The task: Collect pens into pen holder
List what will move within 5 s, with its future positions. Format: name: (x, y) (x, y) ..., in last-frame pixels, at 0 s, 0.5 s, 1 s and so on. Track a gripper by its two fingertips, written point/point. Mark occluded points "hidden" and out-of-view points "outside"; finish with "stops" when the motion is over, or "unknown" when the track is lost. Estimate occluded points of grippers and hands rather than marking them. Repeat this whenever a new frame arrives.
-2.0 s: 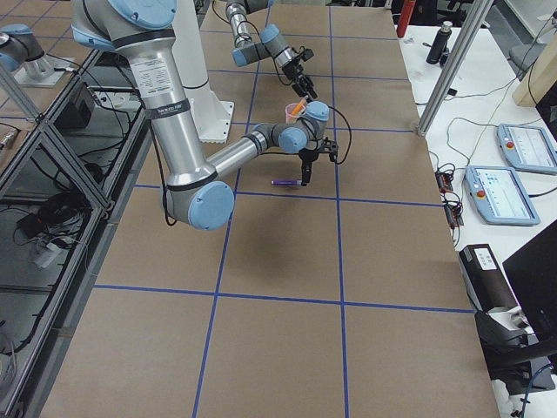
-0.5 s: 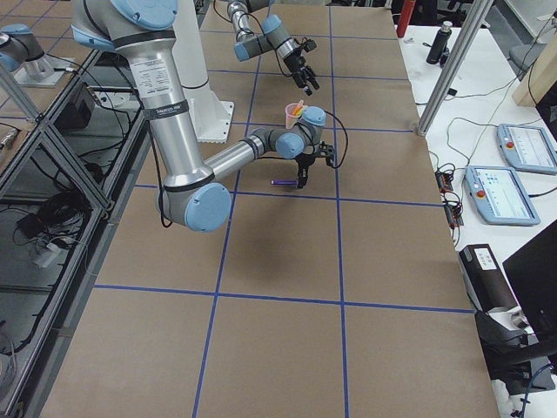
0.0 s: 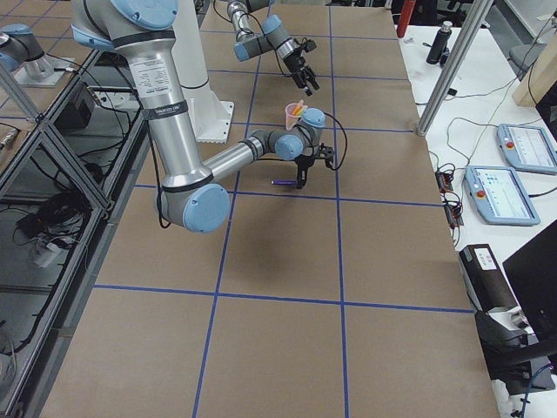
purple pen: (286, 182) (288, 176) (289, 171) (290, 165) (308, 145) (318, 122) (324, 98) (322, 88) (313, 92) (304, 97) (299, 104)
robot's left gripper: (318, 91)/(312, 97) (318, 92)/(312, 97) (319, 92)/(313, 97) (326, 84)/(320, 89) (333, 72)/(327, 78) (336, 55)/(330, 61) (338, 44)/(332, 51) stops
robot's right gripper: (299, 179)/(299, 189) (299, 181)/(299, 188) (299, 181)/(299, 184) (302, 166)/(303, 169) (319, 148)/(320, 151) (339, 110)/(340, 114) (341, 84)/(342, 88) (330, 77)/(332, 81) (317, 84)/(319, 87) (310, 91)/(311, 94) (307, 93)/(309, 96)

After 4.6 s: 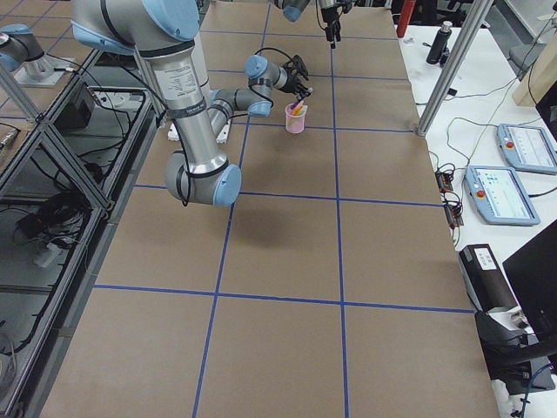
purple pen: (301, 98) (298, 107) (295, 114) stops
robot's left gripper: (339, 45)/(334, 51) (339, 45)/(334, 52) (340, 44)/(335, 51) (345, 26)/(340, 32) (341, 4)/(337, 12) outside outside outside stops
robot's right gripper: (308, 92)/(310, 95) (307, 93)/(308, 96) (303, 84)/(309, 97) (309, 81)/(317, 97) (327, 108)/(330, 128) (333, 168)/(337, 191) (319, 224)/(322, 252) (305, 248)/(305, 277) (303, 255)/(304, 286) stops

